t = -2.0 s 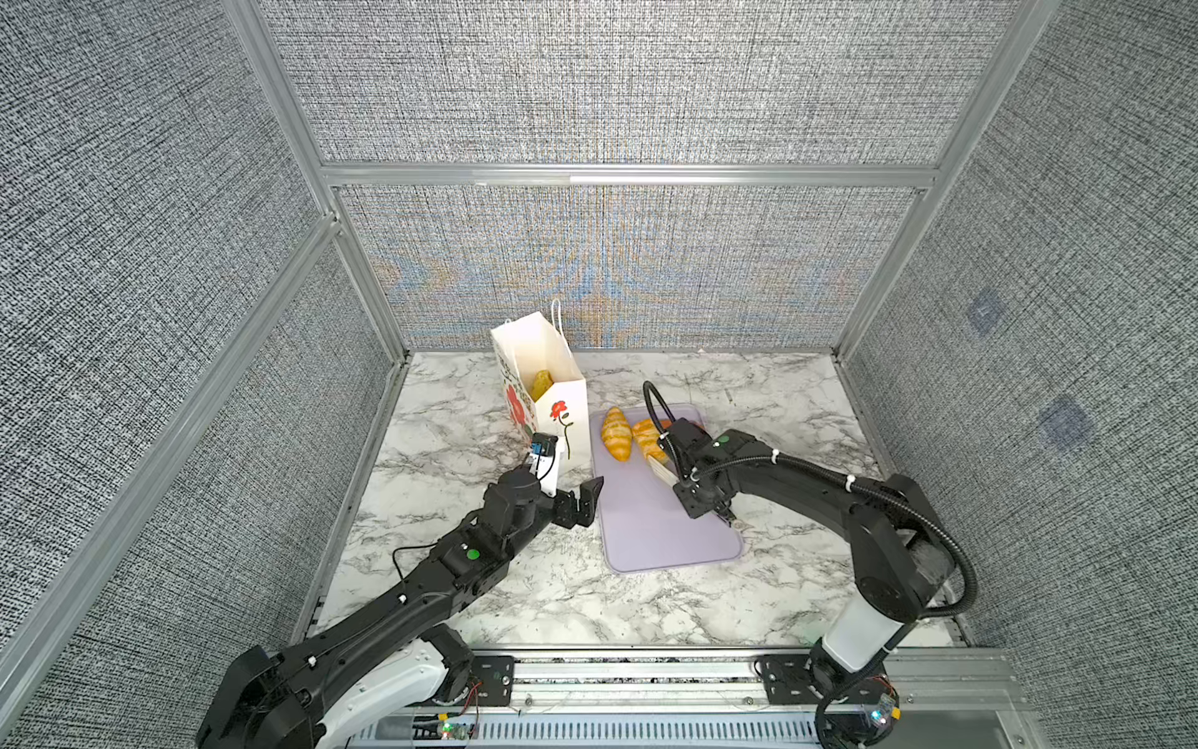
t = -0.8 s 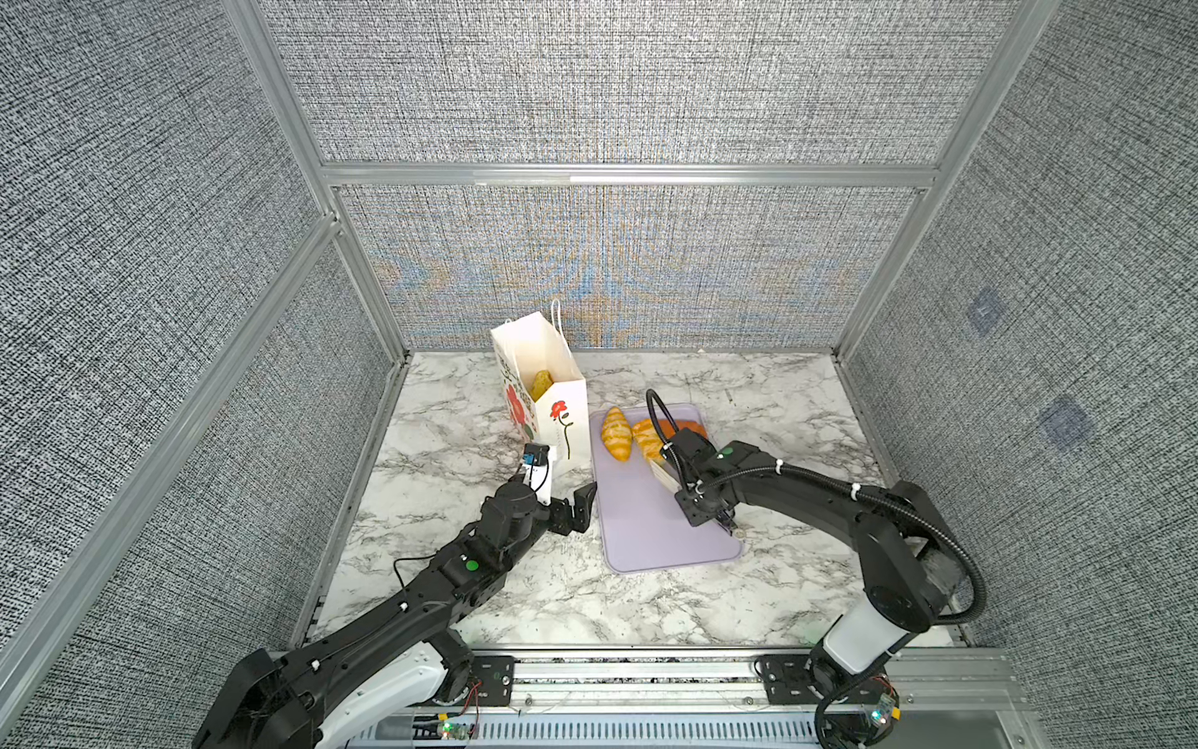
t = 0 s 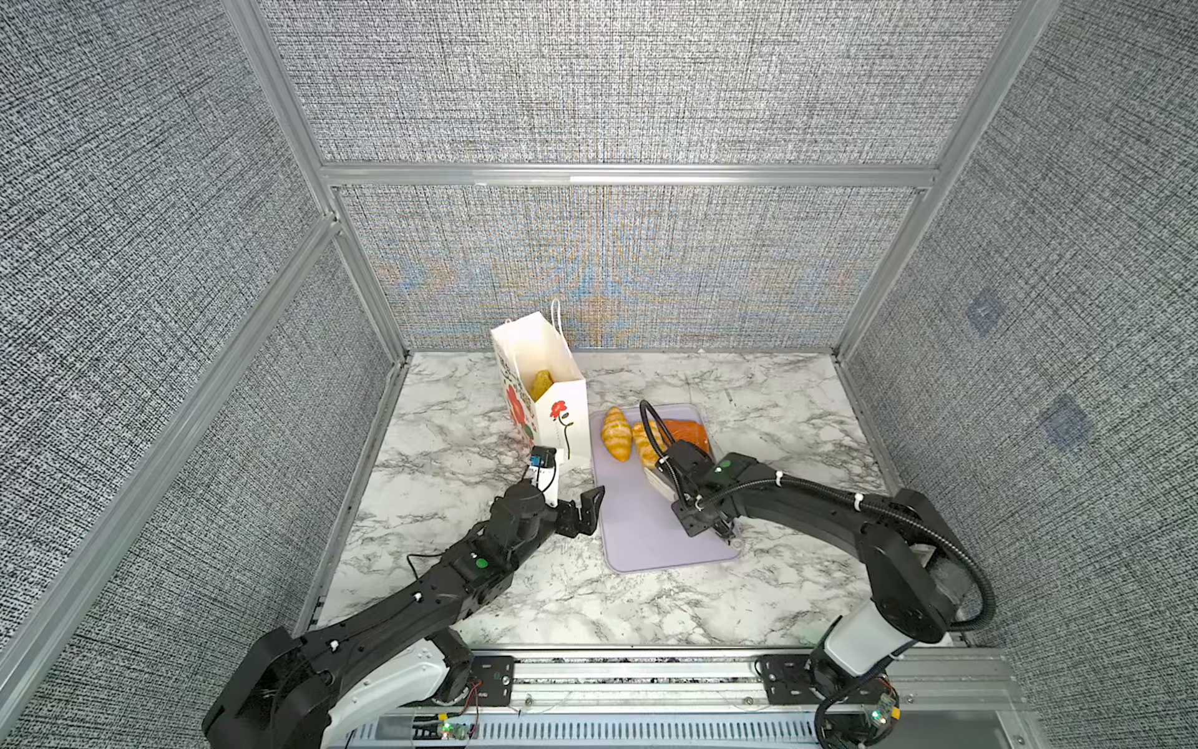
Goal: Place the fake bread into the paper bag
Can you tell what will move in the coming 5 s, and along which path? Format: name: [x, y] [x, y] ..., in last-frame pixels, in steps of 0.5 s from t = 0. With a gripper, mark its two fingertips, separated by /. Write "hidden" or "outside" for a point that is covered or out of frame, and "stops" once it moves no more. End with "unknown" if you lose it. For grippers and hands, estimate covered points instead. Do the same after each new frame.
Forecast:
striped yellow bread roll: [650, 446] [650, 445] [650, 443] [651, 442] [651, 442] [654, 443] [657, 430] [656, 399] [636, 371] [598, 357] [560, 347]
white-tipped tongs: [689, 494] [686, 492] [681, 488] [676, 479] [674, 476] [677, 477] [689, 471] [692, 450] [680, 429] [650, 415] [616, 403]
left gripper: [586, 492]/[605, 487] [582, 498]/[600, 491] [578, 502]/[597, 495] [577, 504]/[596, 496] [580, 503]/[599, 498] [580, 499]/[599, 492] [581, 492]/[599, 484] [585, 480]/[602, 473] [577, 468]/[592, 459] [558, 461]/[573, 450] [540, 460]/[556, 450]
right gripper: [674, 504]/[698, 491] [671, 500]/[695, 487] [666, 496]/[691, 483] [659, 486]/[683, 475] [657, 481]/[680, 470] [663, 483]/[682, 471] [674, 476]/[693, 465] [681, 461]/[702, 450] [675, 444]/[697, 433] [648, 433]/[671, 420] [612, 420]/[635, 406]

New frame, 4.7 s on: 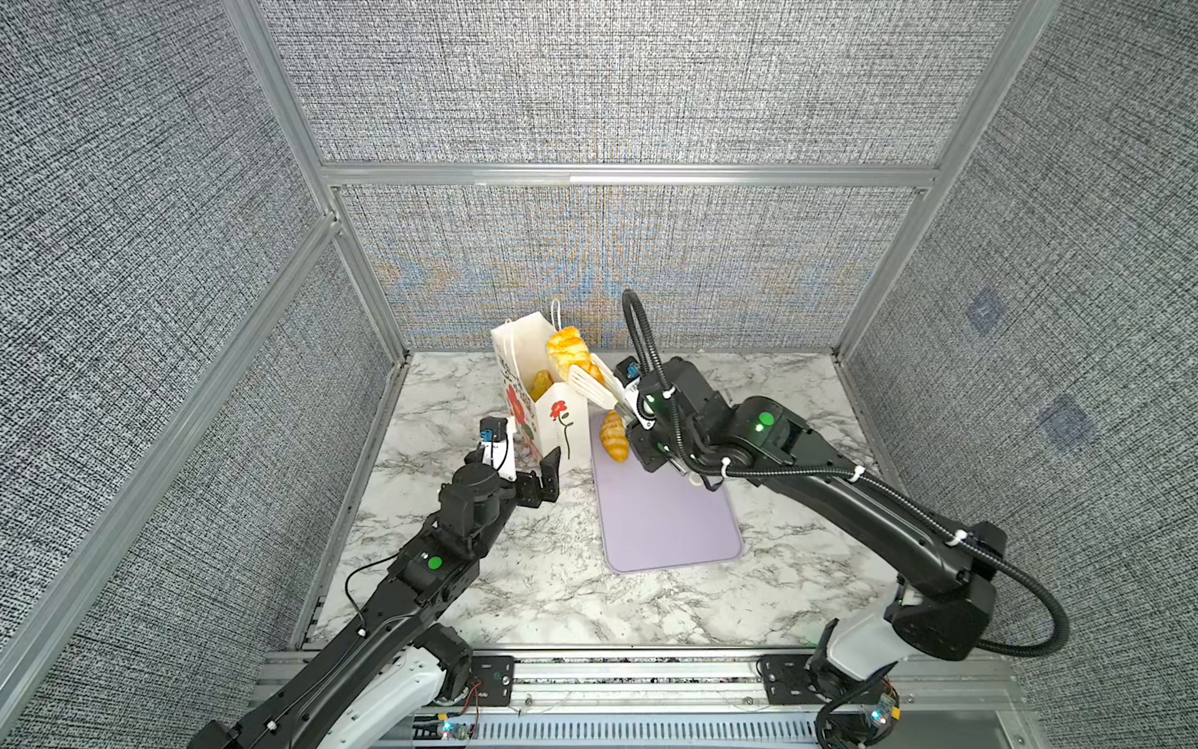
striped yellow bread roll: [573, 356] [548, 339] [544, 340] [547, 354] [545, 389] stops
white-tipped tongs: [629, 412] [605, 395] [597, 392] [597, 394] [602, 392] [615, 396] [636, 406] [669, 429] [664, 459] [657, 465] [650, 462]
left gripper: [545, 459]/[560, 448] [535, 461]/[552, 451] [537, 467]/[554, 459] [540, 470]/[559, 462] [541, 471]/[562, 463] [540, 474]/[562, 464] [542, 481]/[564, 470] [560, 490]/[581, 481] [563, 498]/[582, 491] [566, 507]/[584, 502] [569, 511]/[586, 508]
right gripper: [627, 431]/[650, 416] [599, 410]/[622, 397] [590, 404]/[612, 391] [586, 403]/[609, 389] [588, 404]/[619, 386] [602, 409]/[633, 391] [623, 421]/[655, 403] [654, 447]/[686, 430] [646, 468]/[678, 453] [639, 469]/[670, 455] [634, 464]/[663, 451]

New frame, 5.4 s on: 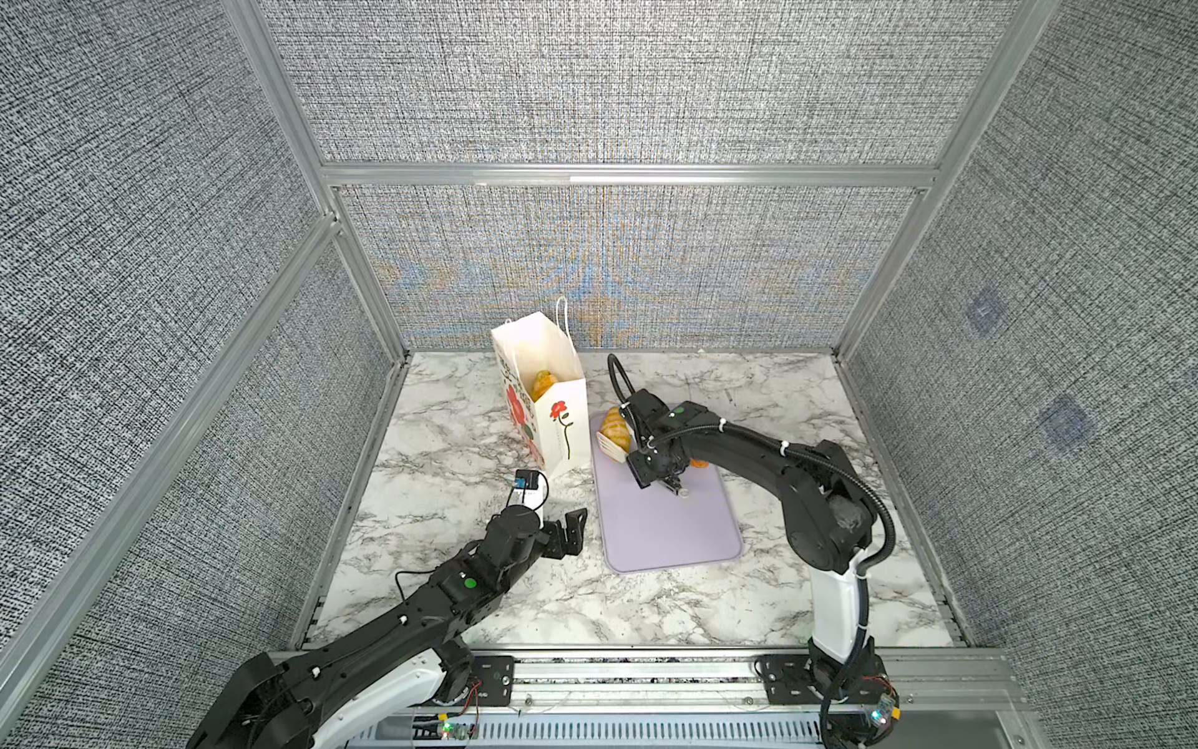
golden croissant: [616, 433] [616, 433] [622, 433] [625, 431] [623, 413] [622, 395] [608, 373] [578, 351] [546, 335] [541, 334] [547, 376]
white-tipped tongs: [642, 459] [642, 459] [649, 460] [656, 460] [658, 449] [660, 439] [656, 426] [633, 407] [598, 387] [590, 378] [592, 379]
left gripper: [569, 513]/[588, 509] [571, 513]/[588, 507] [572, 509]/[590, 504] [571, 504]/[590, 498] [573, 494]/[592, 487] [574, 485]/[593, 476] [572, 473]/[589, 463] [555, 461]/[571, 450] [535, 453]/[551, 444] [526, 455]/[541, 446] [527, 459]/[542, 450]
right gripper: [627, 461]/[653, 448] [629, 459]/[651, 448] [636, 458]/[657, 447] [643, 461]/[664, 450] [649, 455]/[669, 444] [654, 449]/[675, 438] [648, 440]/[670, 427] [623, 423]/[646, 410] [593, 404]/[615, 390] [584, 391]/[607, 378] [581, 394]/[613, 375]

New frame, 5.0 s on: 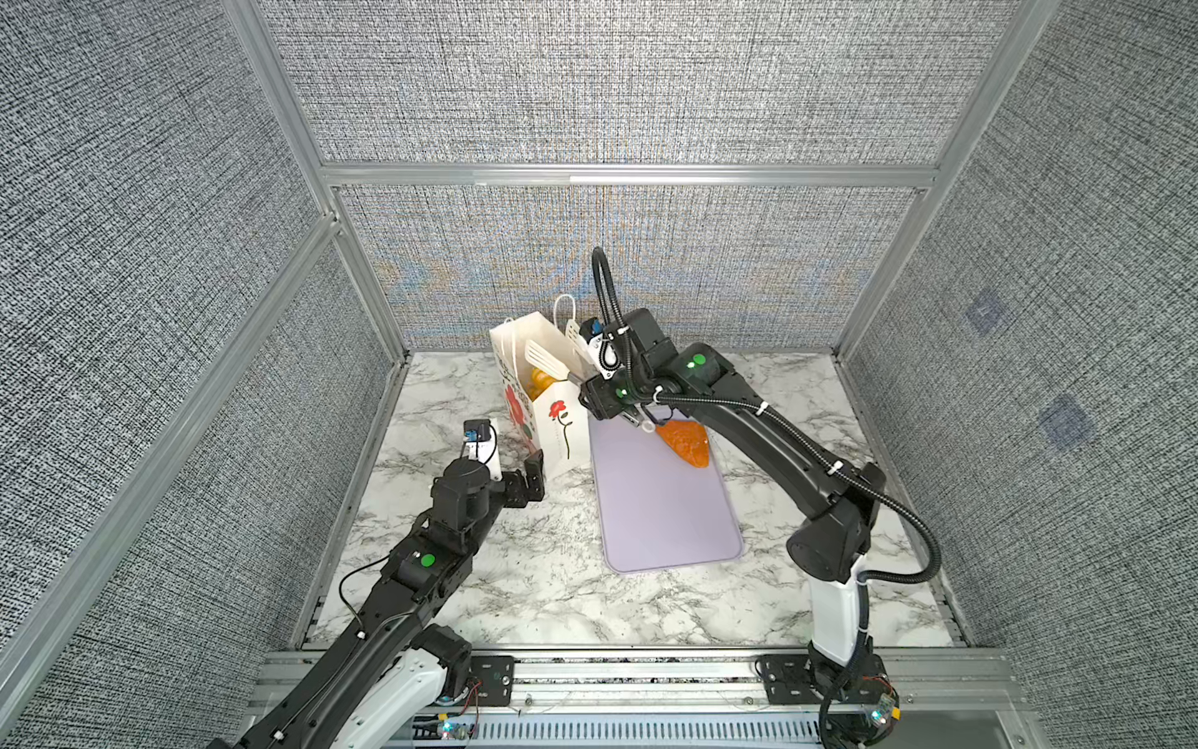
orange-brown bread: [683, 442] [683, 442] [683, 442] [683, 442] [683, 442] [681, 442] [659, 445] [654, 449] stops
white-tipped tongs: [590, 378] [627, 391] [664, 403] [703, 430] [715, 457] [715, 470] [699, 480] [691, 483] stops
left gripper: [526, 459]/[541, 449] [541, 465]/[558, 456] [556, 472]/[576, 463] [583, 479]/[604, 471] [601, 485]/[622, 479] [603, 487]/[623, 481] [599, 487]/[618, 479] [592, 490]/[611, 483] stops
right gripper: [578, 393]/[610, 374] [616, 406]/[648, 389] [653, 420]/[686, 404] [689, 444]/[722, 430] [700, 464]/[731, 452] [698, 473]/[727, 462] [682, 482]/[707, 471] [676, 487]/[699, 475] [673, 484]/[694, 472] stops

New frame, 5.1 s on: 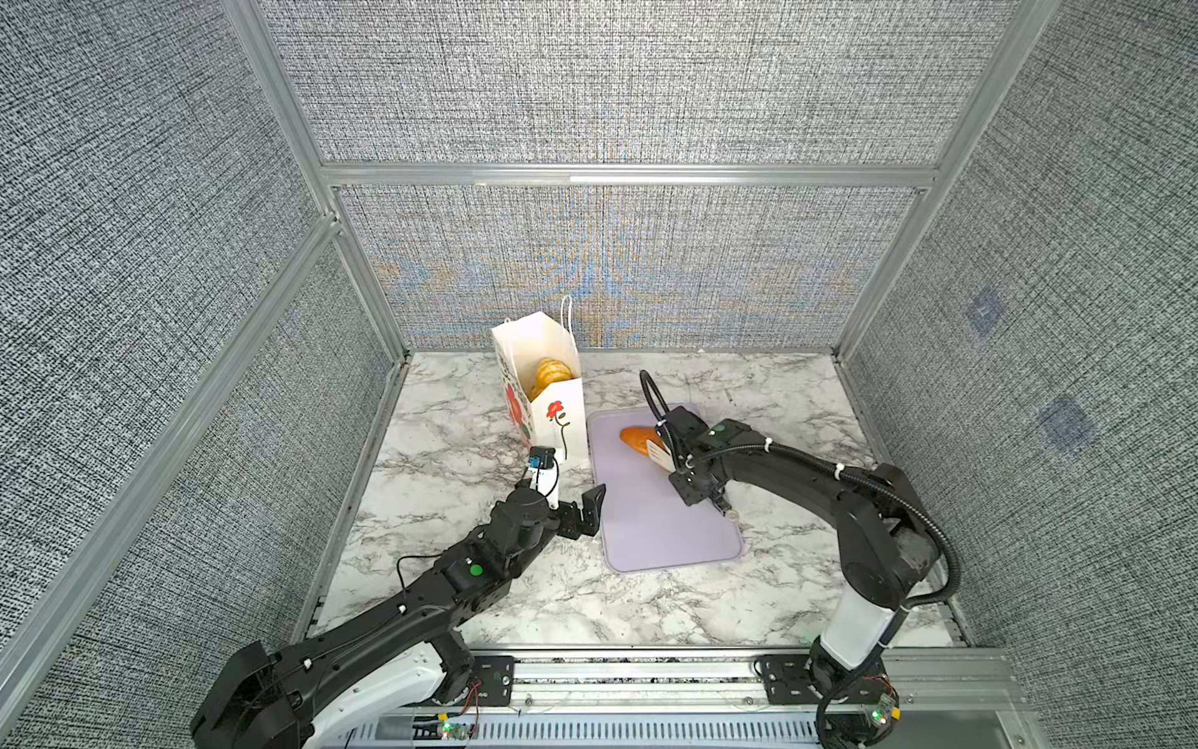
orange-brown bread: [648, 444] [647, 440] [646, 425] [638, 392] [627, 366] [589, 351] [547, 334] [532, 330] [534, 330] [535, 336] [534, 364]
white-tipped tongs: [689, 474] [689, 470] [691, 459] [691, 437] [685, 417] [657, 408] [615, 391] [595, 384] stops
left gripper: [586, 492]/[605, 485] [582, 490]/[601, 482] [582, 487]/[601, 477] [581, 479]/[599, 468] [573, 470]/[591, 459] [552, 460]/[567, 449] [536, 458]/[551, 446] [531, 461]/[548, 450] stops
right gripper: [672, 477]/[693, 466] [672, 475]/[693, 463] [674, 466]/[696, 455] [675, 448]/[698, 436] [677, 433]/[700, 420] [649, 423]/[671, 410] [607, 406]/[630, 393] [587, 399]/[610, 385] [584, 397]/[607, 384] [582, 399]/[609, 383] [586, 397]/[616, 380]

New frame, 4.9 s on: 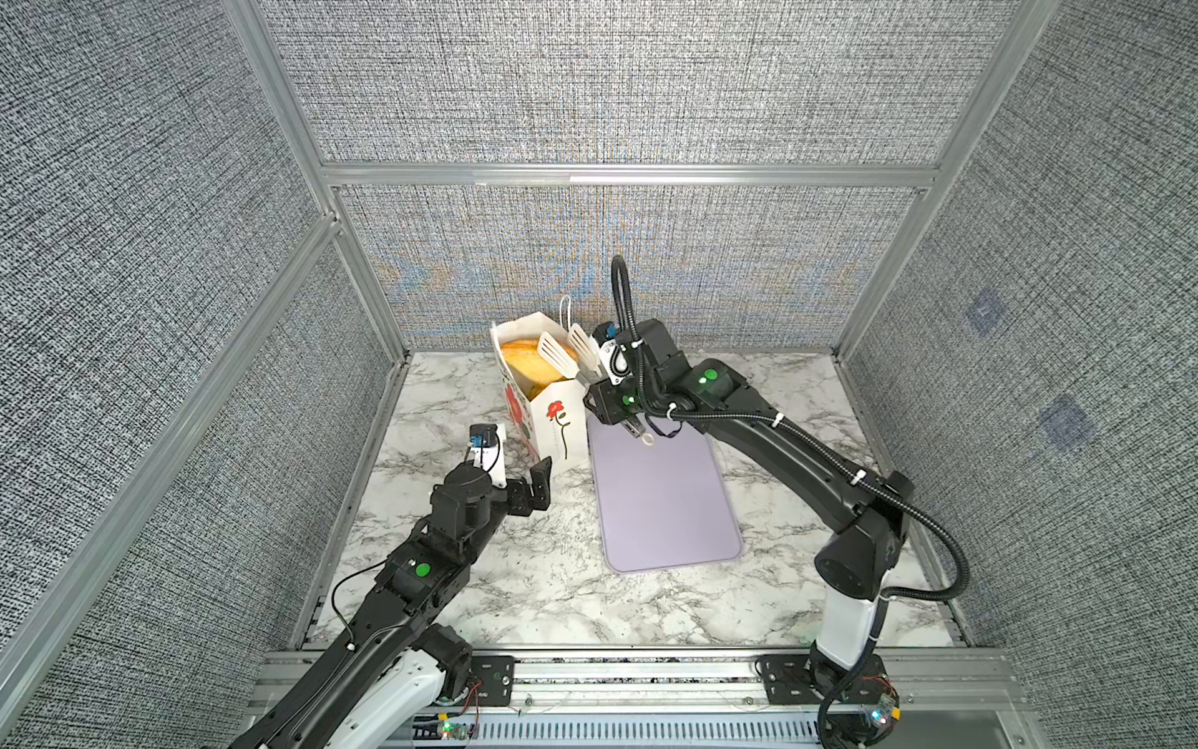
white-tipped tongs: [593, 382] [612, 380] [674, 402] [720, 426] [761, 450] [768, 467] [767, 475] [759, 474] [751, 474] [740, 475] [735, 476]
left gripper: [533, 466]/[550, 457] [532, 468]/[550, 458] [537, 477]/[557, 470] [547, 477]/[568, 471] [557, 478]/[577, 473] [561, 482]/[584, 477] [563, 484]/[585, 480] [561, 486]/[581, 481] [558, 487]/[579, 481] [555, 487]/[574, 481] [541, 486]/[558, 478]
right gripper: [582, 397]/[612, 380] [599, 397]/[631, 380] [658, 420]/[691, 406] [704, 439]/[736, 429] [746, 456]/[776, 451] [753, 467]/[780, 463] [753, 473]/[778, 469] [747, 471]/[771, 467] [741, 470]/[765, 466] [734, 469]/[764, 465] [743, 468]/[776, 464]

